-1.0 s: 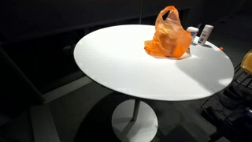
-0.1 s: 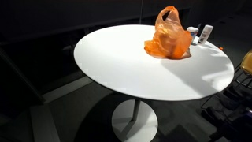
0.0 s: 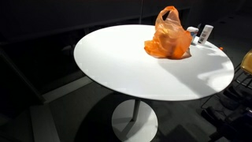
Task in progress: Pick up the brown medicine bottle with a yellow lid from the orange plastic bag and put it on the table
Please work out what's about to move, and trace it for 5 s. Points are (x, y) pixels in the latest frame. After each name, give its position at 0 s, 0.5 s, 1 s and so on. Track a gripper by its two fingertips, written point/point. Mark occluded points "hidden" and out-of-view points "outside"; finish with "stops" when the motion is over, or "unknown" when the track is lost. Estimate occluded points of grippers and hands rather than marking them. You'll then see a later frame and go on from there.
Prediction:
black robot gripper: outside outside outside outside outside outside (182, 19)/(196, 19) (173, 25)/(186, 26) (165, 28)/(178, 30) (162, 32)/(174, 34) (164, 33)/(172, 34)

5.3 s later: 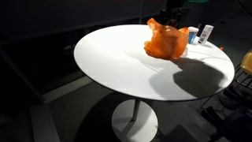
brown medicine bottle with yellow lid: (165, 40) (169, 33) (173, 26) (177, 21) (181, 18) (180, 26) (179, 31) stops
black robot gripper: (165, 33)/(171, 34) (168, 25)/(175, 26) (172, 17)/(178, 19) (176, 13)/(183, 14) (180, 10)/(188, 11) (179, 18)/(186, 20) (178, 22)/(186, 24) (175, 22)/(188, 24) (176, 16)/(191, 16) (177, 9)/(194, 8) (182, 8)/(198, 8)

